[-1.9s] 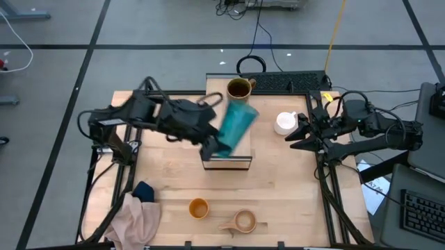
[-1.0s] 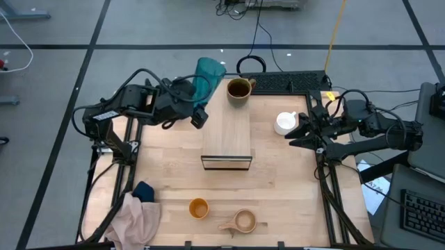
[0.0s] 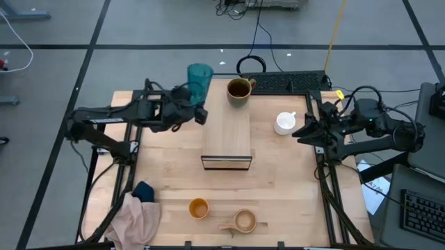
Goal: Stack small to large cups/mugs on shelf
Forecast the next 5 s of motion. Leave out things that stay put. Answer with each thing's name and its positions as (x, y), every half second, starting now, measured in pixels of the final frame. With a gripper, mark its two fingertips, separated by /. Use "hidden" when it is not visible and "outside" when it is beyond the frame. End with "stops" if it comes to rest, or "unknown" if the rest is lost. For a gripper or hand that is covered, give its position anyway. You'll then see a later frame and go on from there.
teal tumbler: (198, 85) (209, 89) (211, 90) (215, 90) (213, 87) (211, 88) (213, 92) stops
robot's left gripper: (190, 94)/(204, 101) (202, 97)/(214, 104) (205, 95)/(215, 103) (211, 96)/(219, 105) (208, 94)/(216, 102) (207, 94)/(216, 103) (208, 97)/(216, 107) (207, 100)/(216, 109) (202, 104)/(211, 115) (190, 115)/(198, 125) (183, 129)/(188, 136)
robot's right gripper: (297, 139)/(292, 135) (297, 131)/(293, 127) (288, 126)/(285, 123) (278, 120)/(275, 118) (274, 120)/(272, 118) (274, 120)/(272, 118) (274, 120)/(272, 118) (274, 120)/(272, 118) (273, 121)/(272, 118) (273, 122)/(272, 118) (272, 125)/(271, 120)

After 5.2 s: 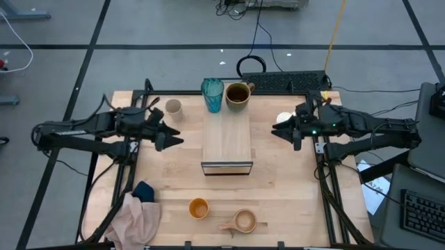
white mug: (286, 123) (286, 123) (286, 123) (286, 123) (286, 123) (286, 123) (288, 123) (282, 124) (268, 126) (254, 128) (238, 137)
robot's right gripper: (271, 131)/(273, 127) (280, 137)/(283, 133) (286, 133)/(288, 127) (290, 133)/(291, 127) (284, 134)/(285, 128) (289, 130)/(290, 124) (291, 128)/(291, 128) (295, 125)/(295, 124) (278, 126)/(278, 126) (255, 139)/(255, 139) (246, 146)/(246, 146)

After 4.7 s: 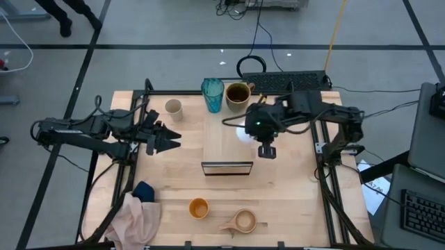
white mug: (249, 129) (231, 143) (221, 173) (210, 189) (205, 192) (197, 183) (193, 180) stops
robot's left gripper: (182, 137)/(181, 144) (181, 140)/(181, 146) (191, 149)/(185, 152) (198, 179)/(186, 176) (197, 183)/(192, 181) (195, 189)/(189, 187) (194, 191)/(188, 188) (194, 191)/(190, 189) (194, 190)/(192, 189) (194, 188)/(194, 188) (195, 186)/(195, 186)
robot's right gripper: (255, 139)/(255, 139) (242, 154)/(242, 154) (240, 180)/(240, 180) (233, 193)/(233, 193) (226, 191)/(226, 191) (216, 185)/(216, 185) (213, 180)/(213, 180) (210, 179)/(210, 179) stops

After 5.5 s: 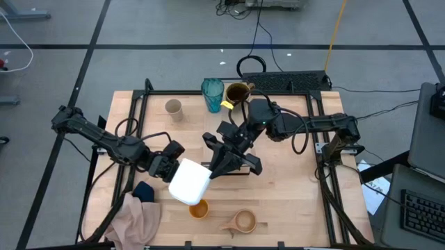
white mug: (190, 182) (186, 182) (193, 170) (198, 142) (204, 128) (207, 123) (210, 119) (214, 120) (214, 123) stops
robot's left gripper: (196, 184)/(196, 184) (196, 181)/(196, 181) (200, 165)/(200, 165) (193, 134)/(193, 134) (192, 121)/(192, 121) (192, 116)/(192, 116) (193, 111)/(193, 111) (198, 114)/(198, 114) (200, 116)/(200, 116) (200, 117)/(202, 118) (200, 116)/(204, 119)
robot's right gripper: (210, 176)/(207, 174) (209, 167)/(204, 164) (215, 139)/(211, 135) (236, 122)/(232, 119) (241, 124)/(237, 120) (245, 124)/(241, 121) (248, 116)/(244, 113) stops

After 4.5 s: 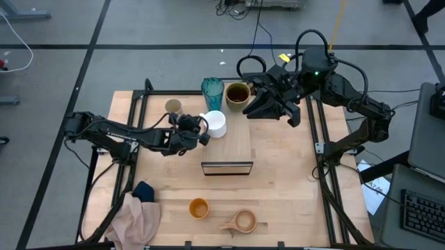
robot's left gripper: (200, 117)/(202, 118) (200, 116)/(204, 119) (196, 116)/(203, 122) (193, 137)/(197, 143) (188, 168)/(188, 173) (188, 169)/(188, 174) (184, 181)/(183, 185) (186, 178)/(185, 182) (186, 178)/(185, 182) (187, 176)/(186, 180) (187, 172)/(185, 176)
robot's right gripper: (247, 117)/(244, 113) (247, 117)/(244, 114) (247, 119)/(244, 115) (245, 122)/(242, 118) (232, 151)/(230, 149) (233, 176)/(232, 174) (255, 209)/(255, 206) (266, 212)/(266, 209) (256, 203)/(257, 200) (259, 210)/(260, 206) (248, 205)/(251, 203)

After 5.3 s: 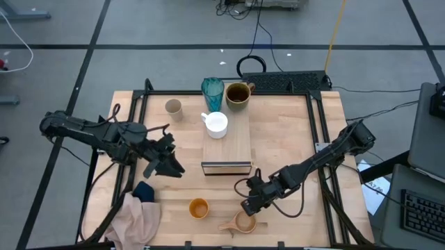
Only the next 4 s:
wooden cup with handle: (242, 222) (242, 222) (241, 222) (241, 226) (248, 215) (261, 191) (268, 173) (268, 160) (268, 147)
robot's left gripper: (185, 172)/(182, 176) (185, 172)/(182, 177) (183, 174)/(180, 179) (183, 175)/(180, 179) (183, 175)/(180, 179) (183, 172)/(180, 176) (186, 166)/(185, 169) (189, 162)/(189, 164) (187, 168)/(186, 171)
robot's right gripper: (249, 210)/(253, 208) (249, 218)/(255, 214) (247, 223)/(253, 219) (252, 222)/(254, 221) (258, 214)/(259, 214) (268, 184)/(268, 184) (284, 153)/(284, 153) (280, 136)/(280, 136) (266, 128)/(266, 128)

